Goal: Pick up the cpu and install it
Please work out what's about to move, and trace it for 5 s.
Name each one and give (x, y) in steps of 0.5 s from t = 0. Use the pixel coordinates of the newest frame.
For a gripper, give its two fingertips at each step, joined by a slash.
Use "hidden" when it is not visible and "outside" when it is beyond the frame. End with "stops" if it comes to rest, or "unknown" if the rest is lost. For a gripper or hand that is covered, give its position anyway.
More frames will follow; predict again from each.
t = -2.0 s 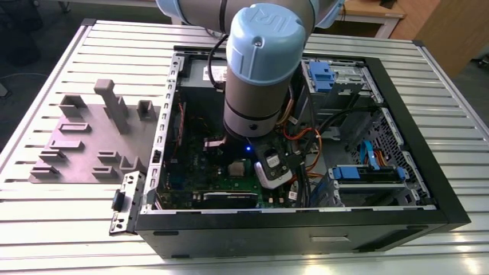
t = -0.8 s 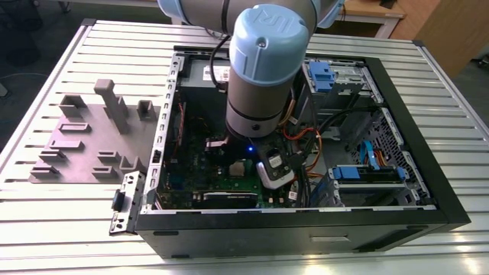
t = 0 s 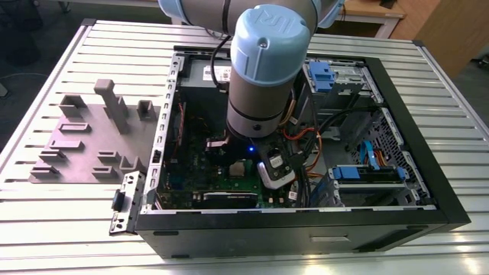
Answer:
gripper: (257, 174)/(232, 174) (257, 174)/(232, 173) (257, 174)/(232, 173) (257, 173)/(232, 172) (257, 172)/(232, 171) (257, 171)/(232, 170) (254, 170)/(236, 170) (248, 170)/(242, 170) (245, 170)/(244, 170) stops

